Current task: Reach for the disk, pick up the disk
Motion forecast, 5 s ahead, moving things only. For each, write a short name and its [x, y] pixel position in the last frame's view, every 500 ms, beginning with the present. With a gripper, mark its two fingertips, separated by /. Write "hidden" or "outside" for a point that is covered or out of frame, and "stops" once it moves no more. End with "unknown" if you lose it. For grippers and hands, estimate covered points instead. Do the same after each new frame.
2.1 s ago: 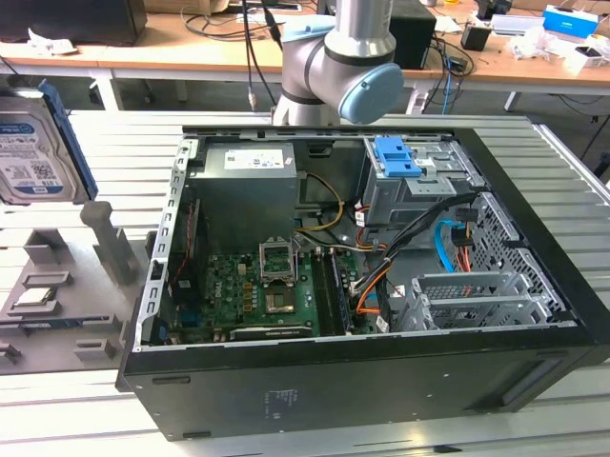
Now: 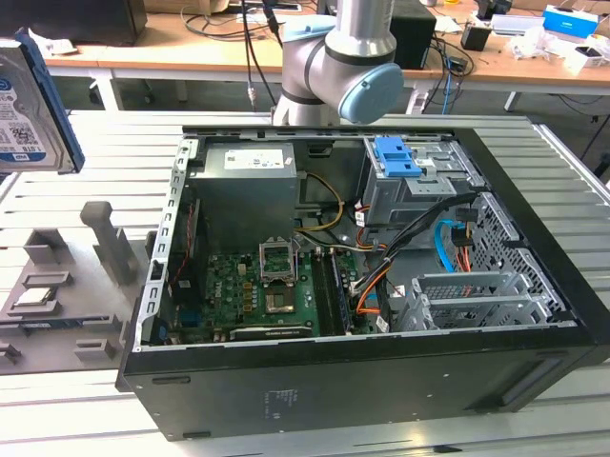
hard disk in blue caddy: [14, 107] [15, 99] [16, 91] [17, 83] [22, 76] [41, 76] [59, 76] [78, 76] [96, 76] [112, 77] [128, 77]
black two-finger gripper: outside outside outside outside outside outside outside [40, 53]/[51, 42] [52, 54]/[62, 42] [71, 55]/[81, 43] [91, 55]/[99, 43]

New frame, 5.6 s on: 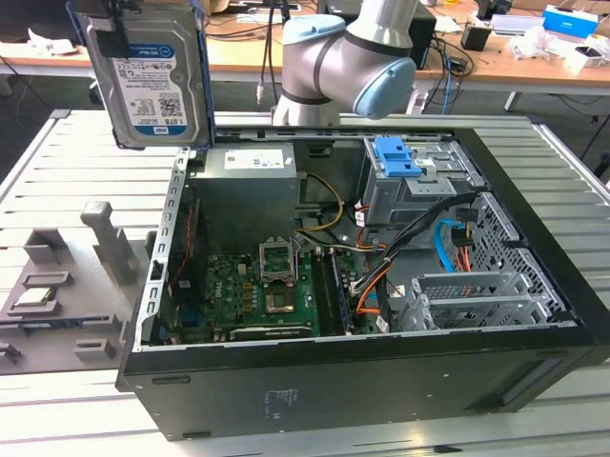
hard disk in blue caddy: [148, 77] [171, 77] [194, 77] [219, 77] [244, 77] [267, 78] [284, 78] [298, 79] [318, 79] [330, 79] [336, 80]
black two-finger gripper: [114, 56]/[122, 44] [139, 57]/[146, 45] [165, 58]/[170, 46] [191, 59]/[195, 46] [217, 59]/[219, 47] [241, 60]/[242, 47] [259, 60]/[260, 48] [275, 61]/[275, 49] [296, 62]/[296, 49] [309, 62]/[308, 49] [316, 62]/[314, 49]

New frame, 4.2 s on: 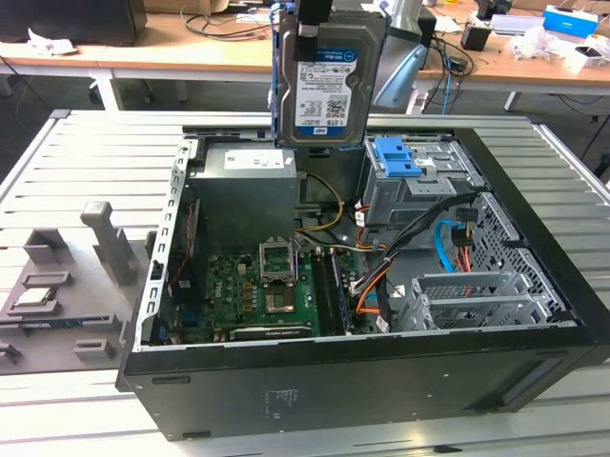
hard disk in blue caddy: [326, 79] [333, 79] [338, 80] [338, 81] [339, 84] [340, 87] [341, 91] [342, 94] [343, 97] [344, 100] [345, 102]
black two-finger gripper: [305, 62]/[304, 49] [312, 62]/[311, 49] [318, 62]/[316, 50] [318, 64]/[316, 52] [319, 67]/[317, 54] [320, 70]/[318, 57] [321, 74]/[319, 61] [322, 77]/[320, 64] [322, 80]/[320, 67] [323, 83]/[321, 69] [323, 85]/[321, 72]

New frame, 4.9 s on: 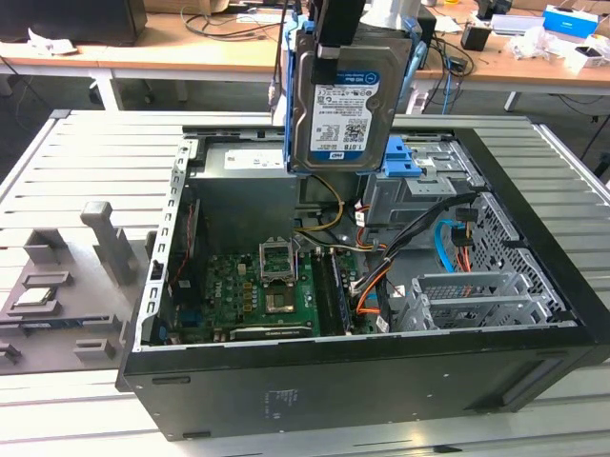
hard disk in blue caddy: [345, 102] [346, 105] [346, 108] [348, 112] [349, 115] [350, 119] [352, 127] [356, 138] [359, 148] [361, 155] [364, 163]
black two-finger gripper: [323, 85]/[321, 71] [324, 87]/[322, 74] [325, 90]/[323, 77] [326, 95]/[324, 82] [327, 98]/[325, 85] [328, 103]/[326, 89] [330, 111]/[327, 96] [333, 123]/[330, 108] [335, 132]/[333, 117] [337, 140]/[334, 124] [339, 149]/[335, 132]

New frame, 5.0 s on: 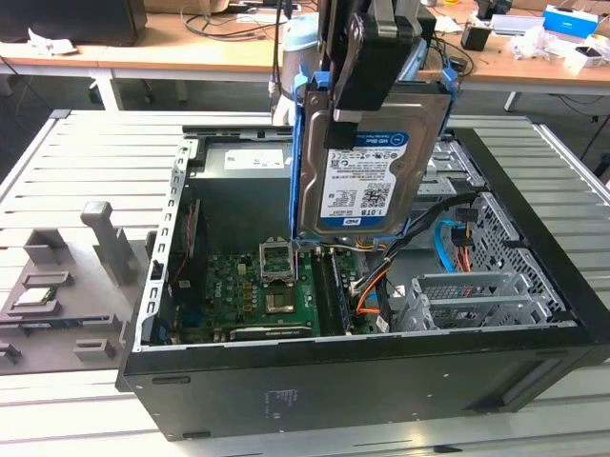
hard disk in blue caddy: [364, 163] [366, 169] [368, 176] [371, 185] [376, 193] [388, 196] [399, 200] [411, 203] [423, 207] [437, 208] [451, 208]
black two-finger gripper: [339, 149]/[335, 132] [341, 155]/[337, 139] [342, 163]/[338, 146] [345, 173]/[341, 156] [349, 182]/[346, 164] [362, 186]/[357, 167] [375, 190]/[369, 171] [388, 194]/[381, 175] [401, 198]/[393, 179] [416, 199]/[408, 180] [433, 199]/[423, 180]

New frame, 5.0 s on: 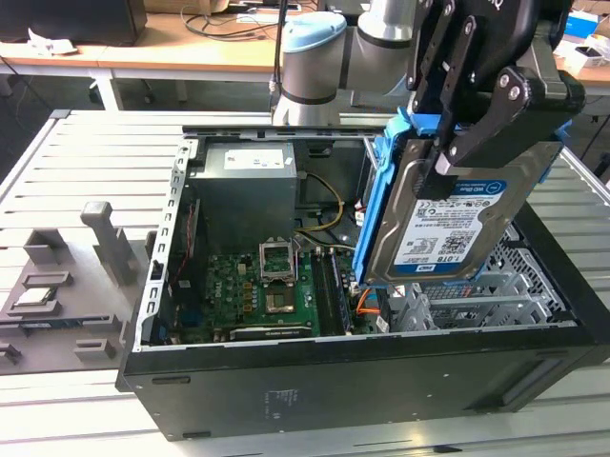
hard disk in blue caddy: [451, 208] [467, 208] [483, 208] [495, 208] [506, 208] [518, 209] [522, 211] [519, 214] [518, 216] stops
black two-finger gripper: [433, 199]/[423, 180] [451, 199]/[440, 180] [469, 199]/[456, 180] [483, 198]/[470, 179] [497, 198]/[482, 179] [510, 200]/[495, 181] [514, 203]/[499, 184] [512, 207]/[497, 188] [511, 209]/[496, 189] stops

